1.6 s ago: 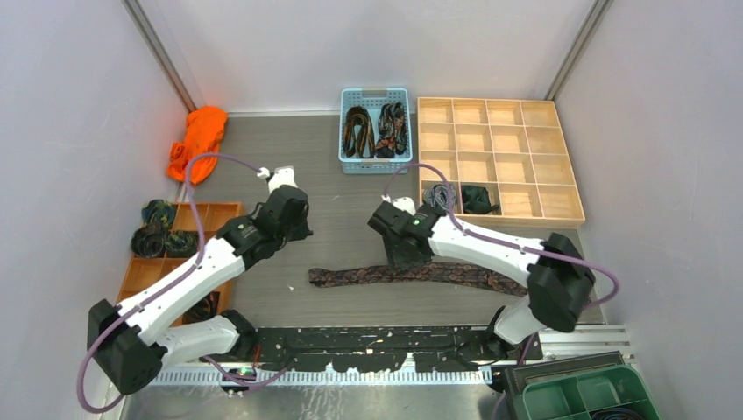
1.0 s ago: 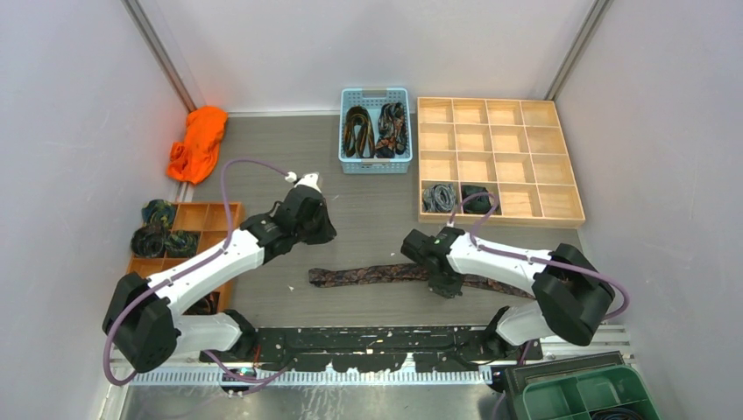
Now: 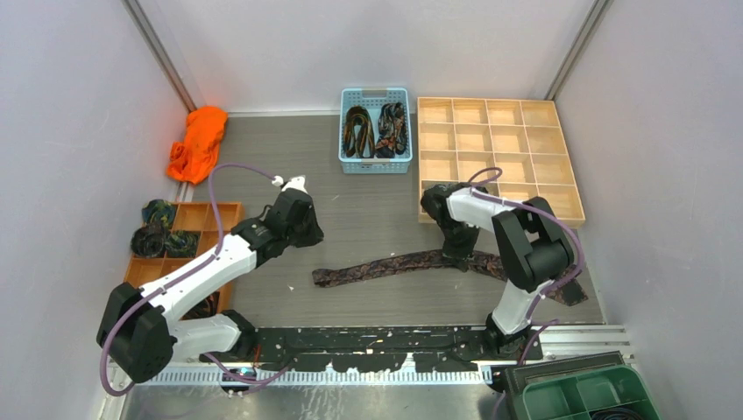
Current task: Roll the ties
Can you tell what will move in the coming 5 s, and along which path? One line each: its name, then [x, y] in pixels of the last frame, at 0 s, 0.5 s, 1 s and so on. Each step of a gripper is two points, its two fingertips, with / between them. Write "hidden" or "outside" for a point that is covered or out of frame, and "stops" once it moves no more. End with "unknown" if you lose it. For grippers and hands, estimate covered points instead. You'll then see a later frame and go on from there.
dark brown patterned tie: [456, 260] [454, 251] [452, 243] stops
robot's left gripper: [320, 233]/[320, 233] [309, 233]/[309, 233] [314, 229]/[314, 229] [315, 221]/[315, 221] [309, 221]/[309, 221] [299, 228]/[299, 228] [283, 233]/[283, 233] [239, 182]/[239, 182] [168, 194]/[168, 194] [171, 206]/[171, 206] [164, 208]/[164, 208]
robot's right gripper: [465, 269]/[465, 269] [455, 246]/[455, 246] [462, 248]/[463, 248] [473, 258]/[474, 258] [494, 259]/[495, 260] [507, 245]/[508, 246] [511, 212]/[516, 215] [417, 201]/[454, 203] [318, 258]/[343, 244] [317, 271]/[330, 261] [319, 275]/[321, 274]

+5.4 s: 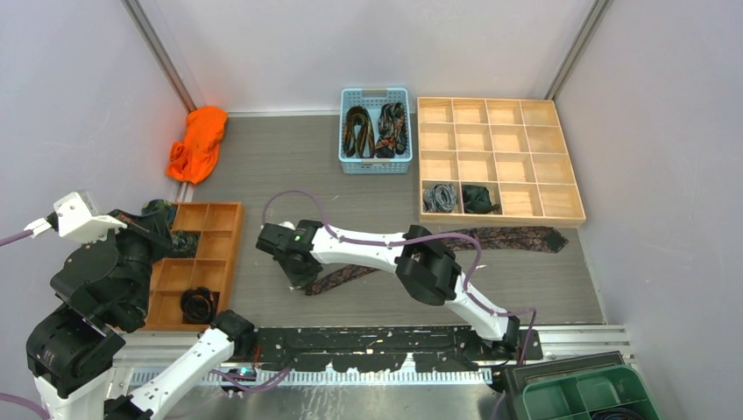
robot's left gripper: [162, 209]/[162, 209] [201, 201]/[201, 201] [268, 197]/[268, 197] [293, 210]/[293, 210] [312, 237]/[312, 237] [330, 252]/[330, 252] [335, 264]/[335, 264] [335, 266]/[335, 266] [301, 221]/[301, 221] [211, 218]/[211, 218] [205, 232]/[205, 232]
robot's right gripper: [303, 287]/[304, 286] [311, 274]/[312, 274] [336, 268]/[337, 268] [352, 266]/[356, 267] [356, 265]/[364, 263] [351, 294]/[351, 294] [347, 299]/[347, 299] [336, 284]/[336, 284] [354, 282]/[359, 280] [320, 277]/[337, 265] [328, 279]/[344, 264]

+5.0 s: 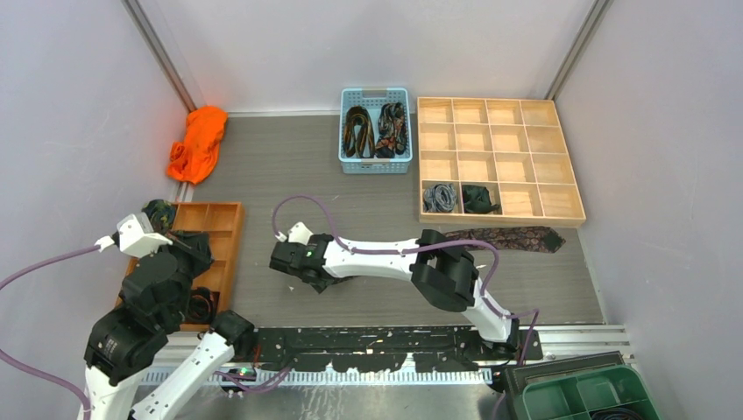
dark brown patterned tie: [446, 241] [446, 241] [442, 242] [432, 243] stops
robot's left gripper: [205, 232]/[205, 232] [202, 236]/[202, 236] [206, 234]/[206, 234] [216, 224]/[216, 224] [232, 212]/[232, 212] [244, 212]/[244, 212] [251, 212]/[251, 212] [267, 217]/[267, 217] [294, 222]/[294, 222] [317, 227]/[317, 227] [329, 242]/[329, 242]
robot's right gripper: [328, 279]/[344, 264] [328, 284]/[341, 272] [329, 279]/[333, 276] [310, 272]/[314, 270] [315, 266]/[318, 265] [328, 270]/[330, 270] [333, 267]/[340, 268] [342, 262]/[349, 262] [338, 264]/[353, 263] [342, 278]/[342, 278] [337, 280]/[337, 280]

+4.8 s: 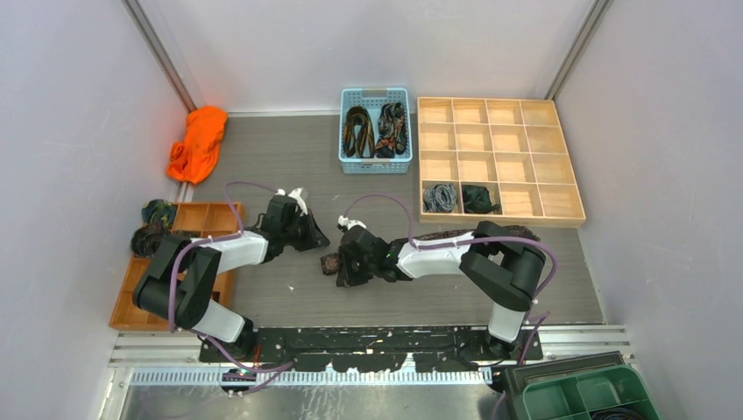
dark brown patterned tie: [428, 242] [428, 242] [428, 242] [428, 244] [428, 245] [428, 245] [419, 247] [407, 251] stops
robot's left gripper: [327, 241]/[327, 241] [333, 248]/[333, 248] [299, 219]/[299, 219] [223, 225]/[223, 225] [216, 237]/[216, 237] [216, 237]/[216, 237] [216, 226]/[216, 226] [229, 217]/[229, 217] [249, 213]/[249, 213] [275, 220]/[275, 220] [306, 241]/[306, 241]
robot's right gripper: [339, 283]/[339, 283] [333, 273]/[333, 273] [338, 276]/[343, 274] [313, 268]/[330, 255] [324, 270]/[339, 257] [331, 262]/[336, 259] [312, 265]/[316, 264] [308, 276]/[312, 277] [323, 278]/[326, 279] [330, 277]/[341, 278] [340, 271]/[354, 270]

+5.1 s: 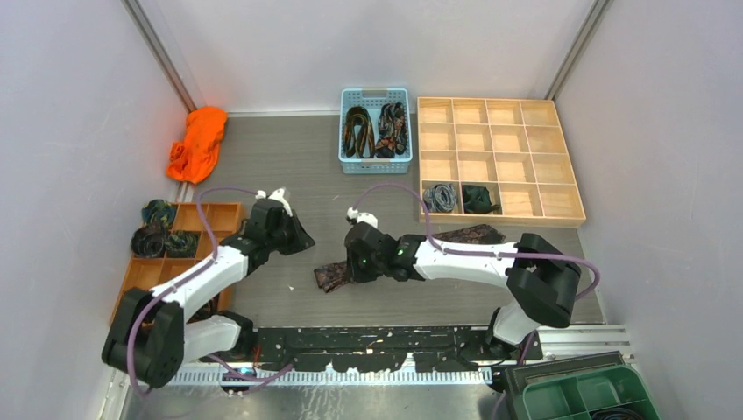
dark brown patterned tie: [409, 249] [409, 249] [409, 249] [408, 249] [407, 249] [407, 251] [407, 252] [407, 252] [409, 252] [394, 253] [385, 255]
robot's left gripper: [312, 242]/[312, 242] [324, 253]/[324, 253] [327, 256]/[327, 256] [323, 257]/[323, 257] [272, 196]/[272, 196] [231, 226]/[231, 226] [228, 232]/[228, 232] [228, 232]/[228, 232] [232, 230]/[232, 230] [232, 214]/[232, 214] [248, 211]/[248, 211]
robot's right gripper: [346, 278]/[347, 277] [341, 301]/[341, 301] [326, 290]/[326, 290] [323, 287]/[323, 287] [350, 265]/[354, 264] [311, 277]/[328, 263] [318, 284]/[335, 268] [317, 282]/[332, 267] [330, 272]/[337, 267] [307, 275]/[314, 273] [309, 282]/[314, 282]

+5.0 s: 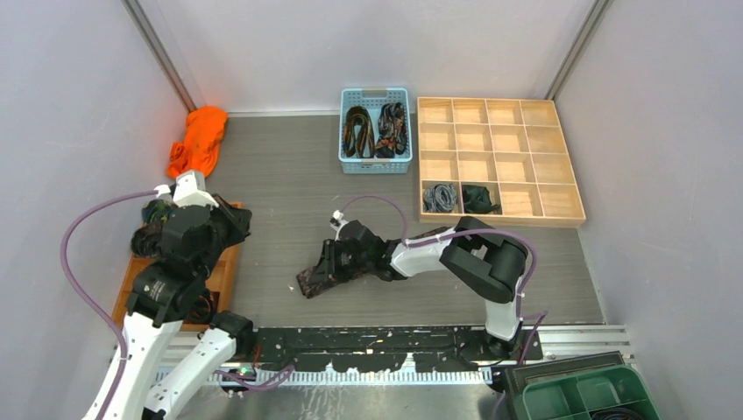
robot's left gripper: [249, 211]/[249, 211] [270, 215]/[270, 215] [288, 231]/[288, 231] [303, 246]/[303, 246] [311, 252]/[311, 252] [316, 255]/[316, 255] [314, 265]/[314, 265] [282, 212]/[282, 212] [195, 225]/[195, 225] [197, 236]/[197, 236] [197, 236]/[197, 236]
robot's right gripper: [309, 282]/[315, 282] [316, 282]/[330, 282] [328, 276]/[341, 275] [332, 280]/[332, 280] [324, 306]/[324, 306] [315, 298]/[315, 298] [310, 294]/[310, 294] [331, 293]/[335, 291] [303, 283]/[318, 271] [306, 285]/[321, 268] [306, 290]/[322, 272]

